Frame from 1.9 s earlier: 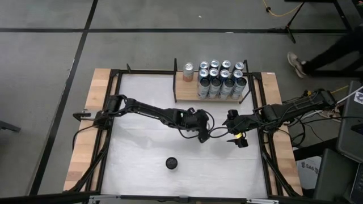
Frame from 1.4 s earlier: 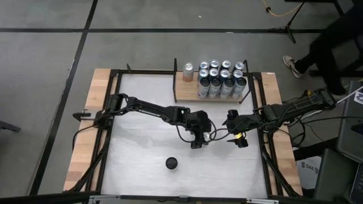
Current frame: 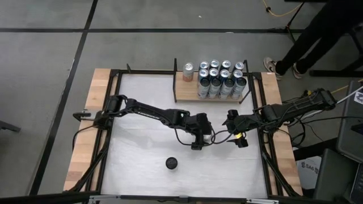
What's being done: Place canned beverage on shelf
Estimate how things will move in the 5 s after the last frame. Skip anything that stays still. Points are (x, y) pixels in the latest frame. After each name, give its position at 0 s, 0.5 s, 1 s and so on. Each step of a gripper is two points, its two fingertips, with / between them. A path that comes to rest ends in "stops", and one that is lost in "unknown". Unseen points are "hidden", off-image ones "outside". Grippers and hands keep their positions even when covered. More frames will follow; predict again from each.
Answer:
green beverage can: (200, 135) (200, 136) (200, 136) (200, 137) (200, 137) (200, 137) (200, 137) (200, 137) (200, 136) (201, 132) (198, 125)
robot's left gripper: (210, 130)/(208, 143) (210, 128)/(209, 142) (209, 127)/(210, 141) (208, 127)/(210, 141) (206, 127)/(210, 141) (206, 127)/(210, 141) (207, 129)/(210, 139) (207, 130)/(210, 139) (207, 129)/(210, 139) (208, 123)/(211, 133) (208, 115)/(211, 124)

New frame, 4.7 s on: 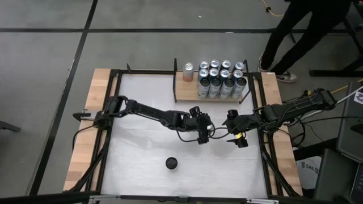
green beverage can: (201, 130) (196, 121) (191, 113) (189, 109) stops
robot's left gripper: (208, 120)/(211, 129) (208, 110)/(211, 120) (204, 94)/(207, 104) (198, 95)/(200, 104) (194, 98)/(197, 106) (190, 101)/(193, 111) (185, 101)/(189, 114) (181, 103)/(185, 116) (177, 102)/(180, 116) (164, 105)/(168, 119) (160, 113)/(165, 126)
robot's right gripper: (226, 141)/(222, 126) (226, 141)/(222, 126) (226, 141)/(222, 126) (226, 141)/(222, 126) (226, 141)/(222, 126) (226, 141)/(222, 126) (226, 141)/(222, 126) (219, 139)/(216, 123) (216, 144)/(211, 127) (196, 128)/(197, 113) (187, 116)/(191, 102)

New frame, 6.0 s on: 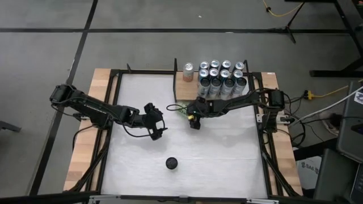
green beverage can: (188, 111) (187, 113) (184, 114) (179, 115) (174, 116) (168, 117) (167, 120) stops
robot's left gripper: (163, 114)/(168, 128) (164, 114)/(168, 128) (164, 114)/(168, 128) (165, 114)/(169, 127) (159, 112)/(163, 126) (153, 108)/(156, 121) (153, 108)/(158, 117) (158, 112)/(163, 121) (164, 116)/(170, 125) stops
robot's right gripper: (189, 121)/(192, 108) (186, 121)/(190, 109) (185, 119)/(189, 111) (181, 122)/(185, 113) (174, 122)/(176, 114) (166, 126)/(167, 115) stops

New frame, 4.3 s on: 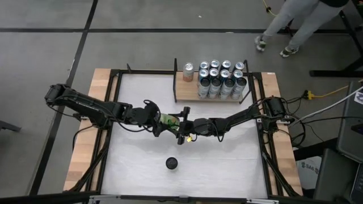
green beverage can: (167, 121) (167, 121) (167, 122) (167, 122) (169, 122) (176, 117) (187, 103) (192, 90) stops
robot's left gripper: (165, 117)/(171, 126) (166, 116)/(172, 126) (167, 118)/(171, 124) (167, 118)/(171, 124) (168, 118)/(171, 126) (175, 113)/(177, 122) (188, 99)/(189, 108) (189, 85)/(189, 94) stops
robot's right gripper: (166, 127)/(169, 115) (166, 127)/(169, 115) (166, 127)/(169, 115) (166, 129)/(169, 114) (176, 132)/(178, 117) (202, 125)/(203, 109) (220, 128)/(221, 112) (219, 132)/(220, 117) stops

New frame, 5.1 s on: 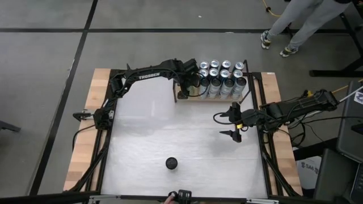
green beverage can: (192, 89) (192, 89) (192, 88) (192, 87) (192, 87) (191, 86) (191, 86) (190, 84) (190, 81) stops
robot's left gripper: (190, 84)/(189, 94) (190, 83)/(189, 93) (190, 81)/(189, 94) (190, 79)/(189, 91) (196, 72)/(195, 86) (191, 76)/(192, 90) (187, 94)/(187, 107) (188, 89)/(189, 102) (189, 84)/(190, 97) (188, 98)/(188, 112) (181, 126)/(184, 142)

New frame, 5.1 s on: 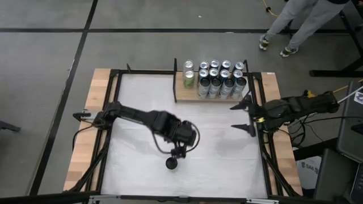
robot's left gripper: (177, 131)/(181, 147) (168, 149)/(175, 165) (166, 154)/(171, 171) (170, 153)/(175, 170) (170, 153)/(174, 170) (171, 155)/(175, 171) (172, 156)/(176, 171) (173, 158)/(175, 167) (175, 154)/(177, 163) (187, 136)/(188, 145) (189, 115)/(189, 124)
robot's right gripper: (230, 126)/(229, 110) (237, 128)/(235, 113) (237, 128)/(234, 113) (230, 132)/(228, 117) stops

